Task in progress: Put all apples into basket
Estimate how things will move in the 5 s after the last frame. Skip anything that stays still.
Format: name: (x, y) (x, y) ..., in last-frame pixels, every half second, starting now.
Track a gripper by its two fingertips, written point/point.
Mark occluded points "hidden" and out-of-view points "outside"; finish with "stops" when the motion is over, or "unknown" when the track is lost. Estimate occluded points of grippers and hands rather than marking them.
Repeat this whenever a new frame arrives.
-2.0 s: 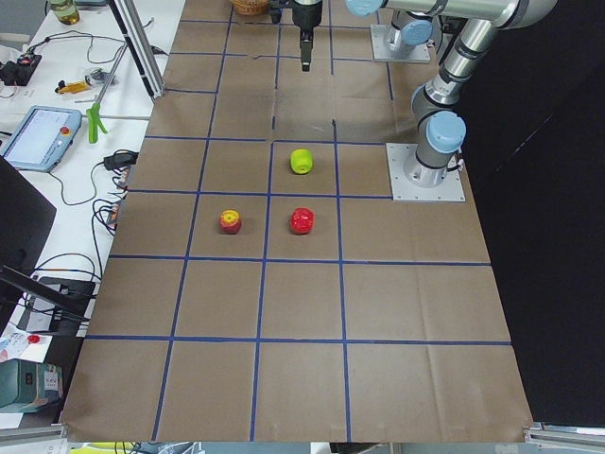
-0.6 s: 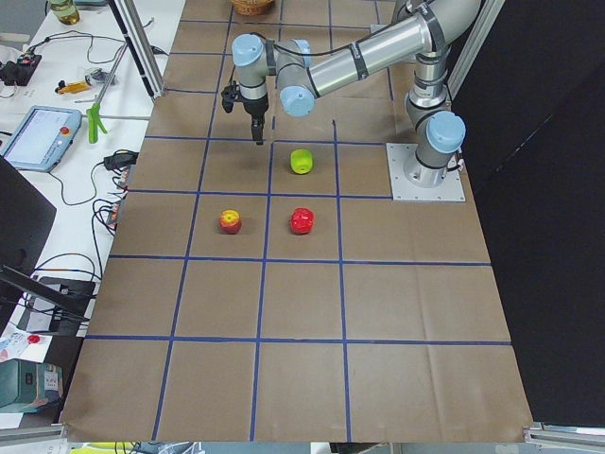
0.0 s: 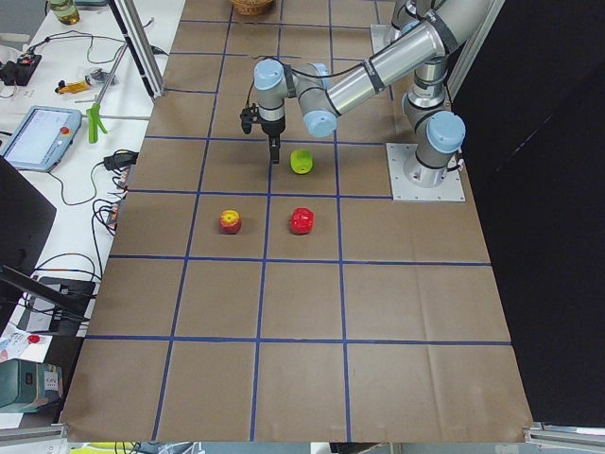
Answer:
green apple: (302, 162) (302, 162) (302, 162) (302, 162) (302, 162) (296, 150) (284, 121) (272, 93) (267, 83) stops
robot's left gripper: (276, 163)/(276, 144) (290, 162)/(288, 143) (296, 165)/(294, 146) (298, 169)/(296, 150) (301, 171)/(299, 153) (300, 168)/(299, 154) (278, 129)/(280, 115) (266, 90)/(270, 78) (264, 90)/(269, 79) (266, 92)/(271, 79) (257, 74)/(262, 58)

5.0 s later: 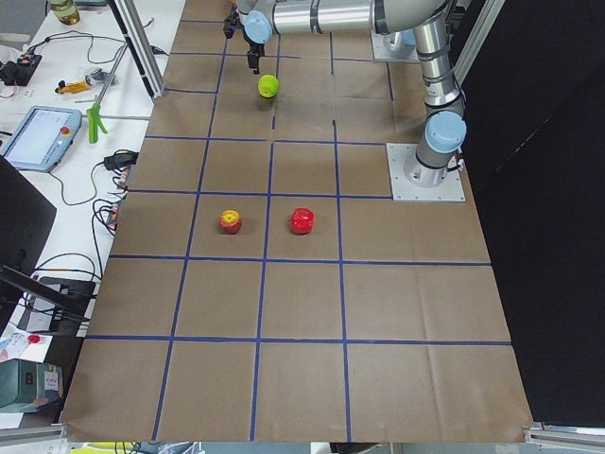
green apple: (268, 86) (268, 86) (268, 86) (268, 86) (268, 86) (268, 86) (267, 77) (261, 47) (255, 16) hidden hidden
red apple: (302, 221) (302, 221) (302, 221) (302, 221) (302, 221) (302, 221) (301, 213) (298, 183) (296, 153) (287, 123) (275, 93)
robot's left gripper: (257, 74)/(262, 58) (253, 84)/(257, 65) (259, 137)/(267, 115) (279, 194)/(287, 170) (286, 220)/(294, 197) (293, 226)/(299, 203) (297, 232)/(303, 210) (299, 231)/(304, 212) (294, 177)/(298, 161) (284, 110)/(287, 96) (270, 82)/(273, 70)
robot's right gripper: outside outside outside (284, 13)/(288, 1) (274, 56)/(278, 43) (269, 82)/(274, 69) (267, 93)/(272, 80) (262, 80)/(266, 70) (252, 29)/(256, 20) outside outside

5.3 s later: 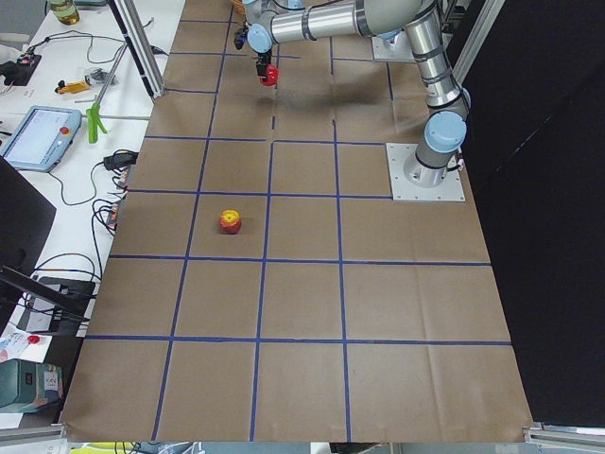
red apple: (268, 76) (270, 80) (271, 85) (271, 86) (271, 86) (271, 86) (271, 86) (271, 86) (269, 79) (262, 53) (254, 27)
robot's left gripper: (266, 82)/(269, 71) (268, 89)/(271, 77) (268, 89)/(271, 74) (256, 81)/(260, 64) (236, 134)/(244, 113) (214, 201)/(227, 178) (199, 227)/(212, 205) (206, 226)/(217, 204) (217, 232)/(228, 210) (229, 237)/(238, 216) (228, 224)/(234, 208)
robot's right gripper: outside outside outside outside outside (258, 29)/(261, 17) (262, 71)/(264, 57) (269, 88)/(271, 74) (271, 91)/(272, 77) (266, 83)/(267, 72) (253, 34)/(257, 25)

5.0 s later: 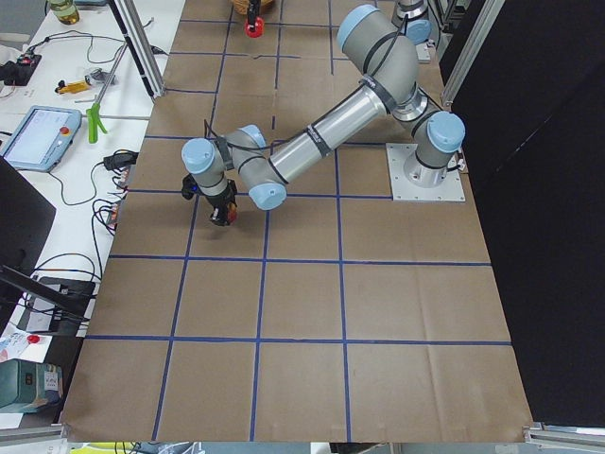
red-yellow apple: (226, 213) (238, 135) (254, 87) (264, 84) (266, 87) (266, 88) (266, 89) (267, 89) (267, 89) (267, 89) (261, 74)
robot's left gripper: (228, 224)/(234, 208) (234, 145)/(240, 131) (259, 92)/(263, 81) (266, 95)/(270, 85) (266, 95)/(272, 81) (263, 79)/(268, 64) (281, 60)/(283, 43) (303, 57)/(303, 38) (307, 62)/(306, 44) (295, 69)/(294, 50) (289, 73)/(288, 54)
robot's right gripper: (253, 34)/(257, 25) outside outside outside outside outside outside (254, 33)/(258, 21) (255, 70)/(261, 57) (264, 92)/(270, 78) (266, 94)/(270, 85)

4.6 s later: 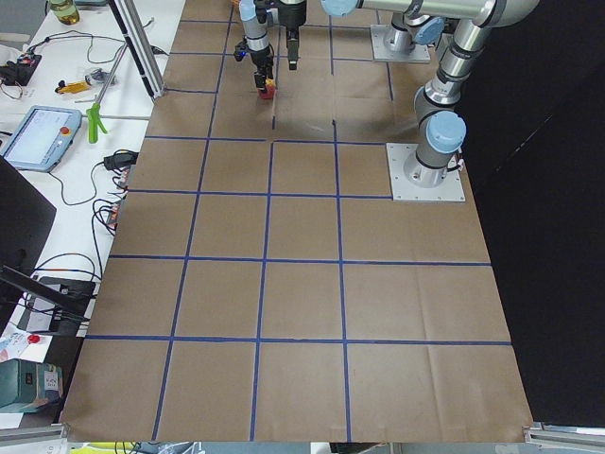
red-yellow apple: (267, 89) (260, 71) (255, 59) hidden hidden hidden hidden hidden hidden hidden hidden
robot's right gripper: (265, 93)/(271, 80) (265, 92)/(269, 83) (252, 50)/(257, 42) (251, 6)/outside outside (258, 1)/outside outside outside outside outside outside

